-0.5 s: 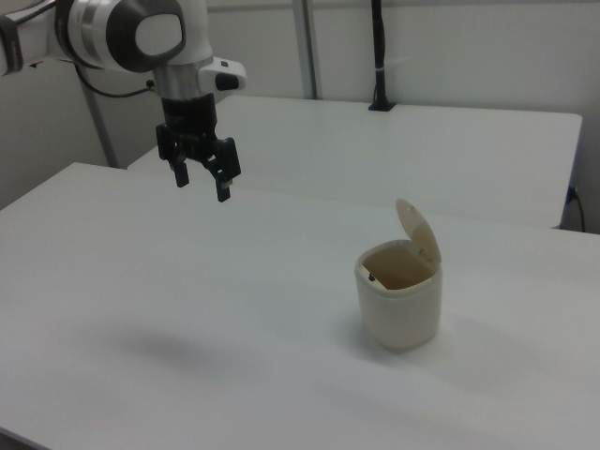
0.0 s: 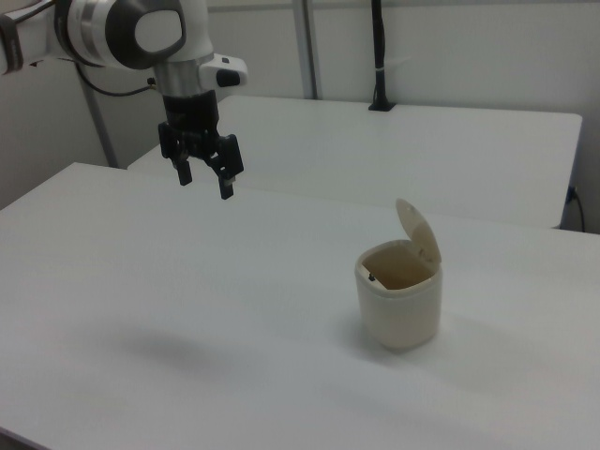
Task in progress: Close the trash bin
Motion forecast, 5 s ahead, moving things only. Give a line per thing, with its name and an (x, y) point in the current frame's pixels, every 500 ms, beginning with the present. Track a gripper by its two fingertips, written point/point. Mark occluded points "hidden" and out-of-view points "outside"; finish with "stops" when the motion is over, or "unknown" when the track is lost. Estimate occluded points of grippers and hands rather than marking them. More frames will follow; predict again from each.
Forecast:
cream trash bin lid: (418, 233) (418, 233) (418, 233) (418, 233) (418, 233) (418, 233) (418, 233) (415, 237) (406, 248) (397, 259) (394, 264)
gripper: (227, 197)/(190, 184) (232, 196)/(196, 186) (225, 192)/(215, 189) (297, 165)/(297, 164) (382, 154)/(381, 153) (422, 188)/(421, 188) (426, 194)/(426, 193) (424, 205)/(424, 204) (398, 234)/(397, 233) (376, 259)/(376, 259) (375, 260)/(374, 259)

